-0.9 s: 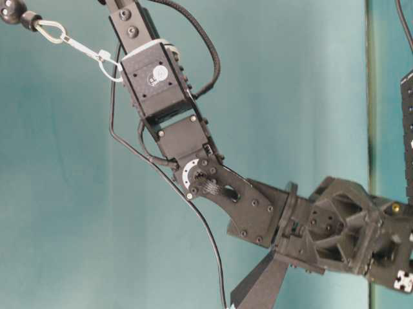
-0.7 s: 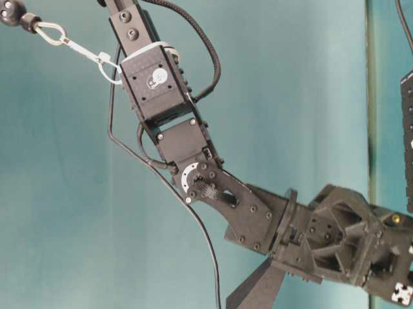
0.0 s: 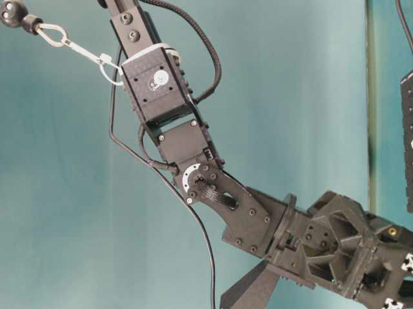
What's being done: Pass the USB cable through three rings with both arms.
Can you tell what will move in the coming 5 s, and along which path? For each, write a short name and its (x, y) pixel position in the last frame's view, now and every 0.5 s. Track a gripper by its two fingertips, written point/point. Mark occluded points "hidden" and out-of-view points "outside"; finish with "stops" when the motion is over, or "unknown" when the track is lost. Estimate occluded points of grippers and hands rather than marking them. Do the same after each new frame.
black robot gripper: outside outside outside outside outside outside outside outside (361, 291)/(360, 290) (337, 217)/(337, 217) (331, 190)/(329, 192)

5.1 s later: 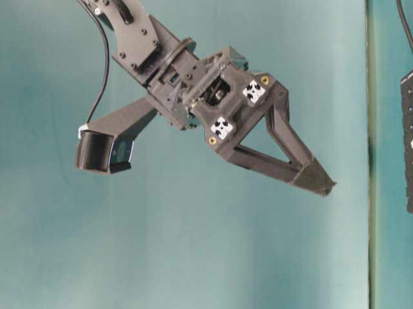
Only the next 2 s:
black robot gripper: (331, 188)/(328, 191) (327, 177)/(324, 181) (322, 166)/(319, 170) (318, 155)/(314, 159) (313, 159)/(310, 164)

